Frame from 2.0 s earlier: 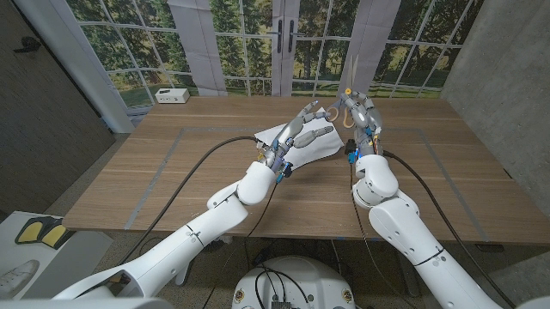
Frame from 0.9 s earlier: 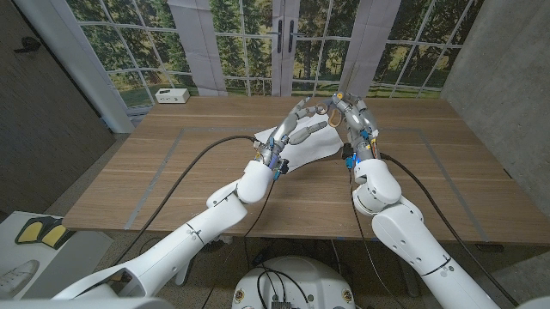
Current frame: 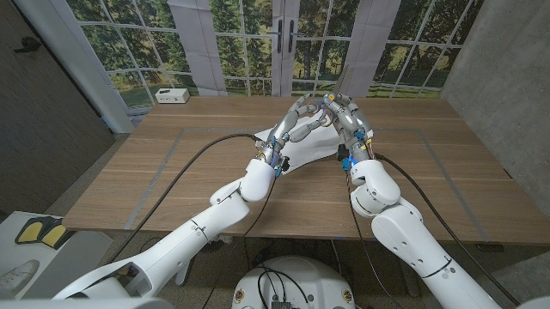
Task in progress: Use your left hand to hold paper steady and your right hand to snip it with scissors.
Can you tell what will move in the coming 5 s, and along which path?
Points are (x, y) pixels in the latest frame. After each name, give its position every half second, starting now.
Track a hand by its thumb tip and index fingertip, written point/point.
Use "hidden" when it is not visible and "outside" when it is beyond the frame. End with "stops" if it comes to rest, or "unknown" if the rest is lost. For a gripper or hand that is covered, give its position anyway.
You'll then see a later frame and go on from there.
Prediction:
left robot hand: (325, 120)/(309, 94) (325, 120)/(311, 94) (326, 120)/(311, 94) (325, 121)/(311, 93) (323, 119)/(311, 92) (321, 117)/(311, 91) (320, 116)/(311, 93) (318, 115)/(311, 98) stops
right robot hand: (325, 100)/(339, 95) (322, 100)/(336, 97) (323, 101)/(336, 98) (323, 102)/(338, 99) (323, 102)/(339, 99) (323, 102)/(341, 100) (324, 103)/(342, 101) stops

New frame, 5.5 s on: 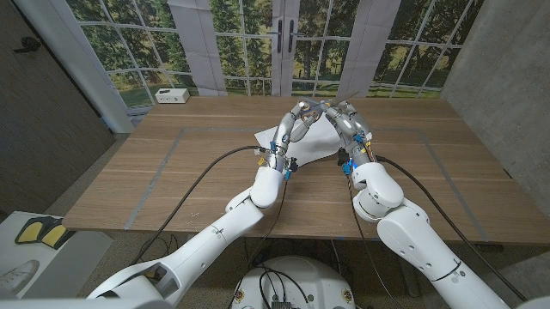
grey and orange scissors: (323, 106) (310, 102) (309, 102) (308, 99) (308, 95) (309, 93) (310, 92) (311, 93) (310, 95) stops
left robot hand: (315, 114)/(308, 105) (303, 114)/(297, 105) (303, 114)/(296, 105) (303, 112)/(296, 104) (308, 112)/(300, 101) (313, 113)/(302, 100) (321, 110)/(305, 100) (322, 107)/(307, 99) (322, 106)/(308, 101) stops
right robot hand: (323, 106)/(341, 103) (325, 104)/(332, 97) (324, 104)/(338, 91) (327, 105)/(345, 89) (332, 105)/(351, 90) stops

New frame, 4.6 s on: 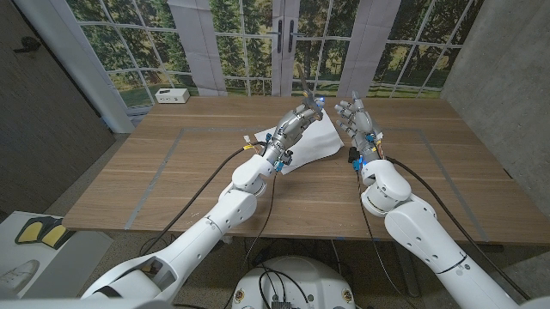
grey and orange scissors: (308, 95) (306, 95) (314, 91) (310, 90) (302, 96) (297, 99) (298, 95) (298, 96) (297, 96) (294, 95) (291, 96)
right robot hand: (336, 106)/(354, 92) (336, 106)/(354, 91) (336, 105)/(354, 90) (337, 104)/(355, 89) (337, 103)/(356, 89) (337, 102)/(356, 88) (336, 102)/(355, 88) (336, 101)/(356, 88) (336, 100)/(357, 86) (336, 99)/(358, 84) (337, 95)/(361, 79)

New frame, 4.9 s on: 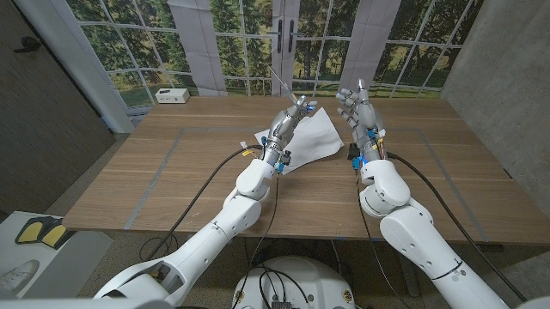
grey and orange scissors: (291, 96) (287, 97) (283, 98) (280, 99) (278, 101) (276, 103) (273, 105) (277, 108) (280, 111) (282, 113) (286, 113)
left robot hand: (316, 103)/(304, 97) (314, 104)/(300, 98) (312, 105)/(296, 98) (310, 106)/(293, 99) (309, 108)/(290, 100) (306, 111)/(287, 102) (305, 115)/(284, 105) (309, 118)/(288, 108) (313, 122)/(291, 112) (315, 125)/(293, 115) (319, 126)/(297, 115)
right robot hand: (337, 95)/(361, 80) (338, 94)/(362, 77) (338, 92)/(364, 73) (339, 91)/(365, 71) (340, 91)/(368, 71) (341, 91)/(367, 71) (342, 94)/(364, 75) (345, 98)/(365, 79) (347, 101)/(359, 87) (346, 103)/(350, 96) (347, 108)/(351, 100)

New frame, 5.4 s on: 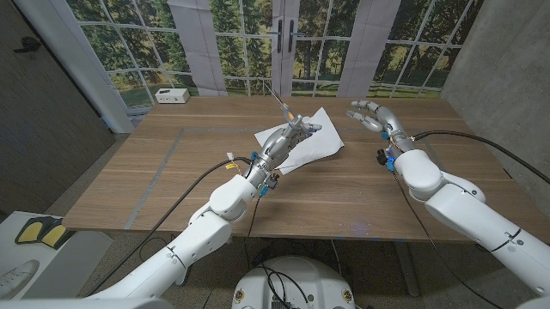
right robot hand: (347, 112)/(352, 103) (345, 119)/(350, 105) (342, 123)/(348, 106) (340, 124)/(347, 107) (337, 127)/(345, 112) (333, 129)/(342, 116) (330, 130)/(339, 117) (328, 132)/(336, 120) stops

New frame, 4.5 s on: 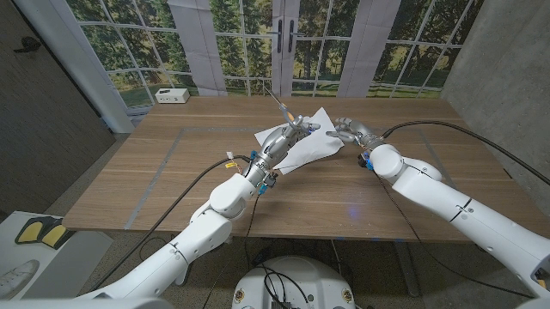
right robot hand: (326, 133)/(335, 121) (327, 133)/(336, 121) (328, 133)/(335, 123) (329, 134)/(337, 124) (329, 133)/(339, 124) (328, 134)/(339, 126) (327, 135)/(338, 128) (327, 137)/(337, 131) (326, 141)/(337, 133) (328, 143)/(337, 134) (331, 144)/(337, 135)

